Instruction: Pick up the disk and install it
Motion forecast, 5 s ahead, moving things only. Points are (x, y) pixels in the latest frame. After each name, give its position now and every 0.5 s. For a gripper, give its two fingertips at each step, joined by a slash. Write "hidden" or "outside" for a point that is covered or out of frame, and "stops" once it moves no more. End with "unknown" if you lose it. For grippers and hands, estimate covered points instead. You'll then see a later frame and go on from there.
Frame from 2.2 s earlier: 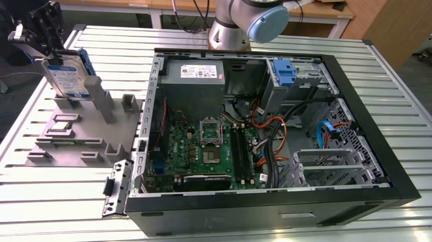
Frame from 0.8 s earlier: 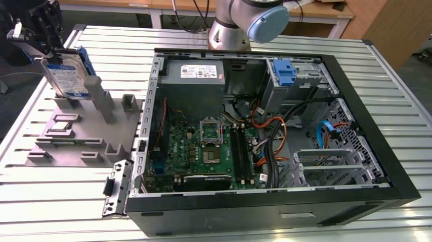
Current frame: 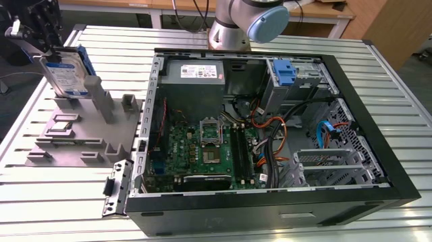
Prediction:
hard disk in blue caddy: (65, 73) (64, 71) (63, 70) (63, 69) (62, 66) (59, 61) (56, 56) (55, 53) (54, 51) stops
black robot gripper: (54, 62)/(57, 56) (52, 59)/(55, 54) (51, 58)/(54, 53) (51, 57)/(54, 52) (49, 54)/(52, 49) (45, 48)/(48, 43) (41, 43)/(44, 37) (39, 39)/(42, 34) (38, 37)/(40, 32) (36, 35)/(39, 30) (35, 34)/(38, 29)

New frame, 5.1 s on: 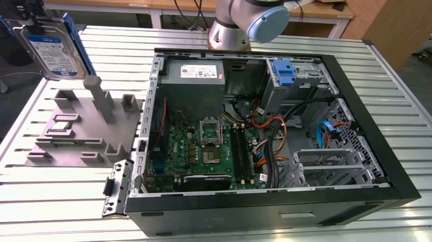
hard disk in blue caddy: (52, 48) (51, 48) (51, 47) (51, 47) (51, 46) (49, 43) (47, 39) (45, 34) (44, 32) stops
black robot gripper: (35, 34)/(38, 29) (35, 34)/(38, 28) (35, 33)/(38, 28) (34, 33)/(37, 28) (33, 31)/(36, 26) (31, 27)/(34, 22) (28, 22)/(31, 17) (24, 17)/(28, 12) (22, 14)/(25, 9) stops

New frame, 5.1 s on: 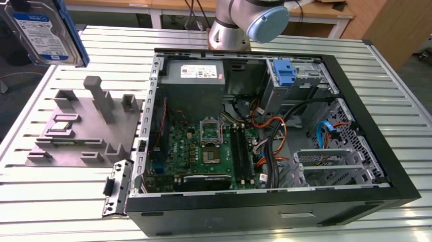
hard disk in blue caddy: (43, 30) (41, 27) (40, 24) (38, 20) (36, 16) (35, 14) (35, 12) (35, 11) (35, 10) (35, 9) (39, 9)
black robot gripper: (20, 11)/(24, 6) (18, 8)/(22, 3) (15, 3)/(18, 0) outside outside outside outside outside outside outside outside

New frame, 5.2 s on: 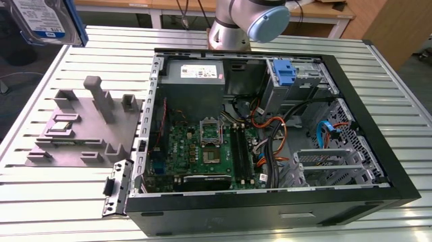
hard disk in blue caddy: (41, 9) (45, 9) (49, 10) (53, 10) (56, 10) (59, 10) (61, 10) (63, 11) (65, 11) (68, 11) (70, 11)

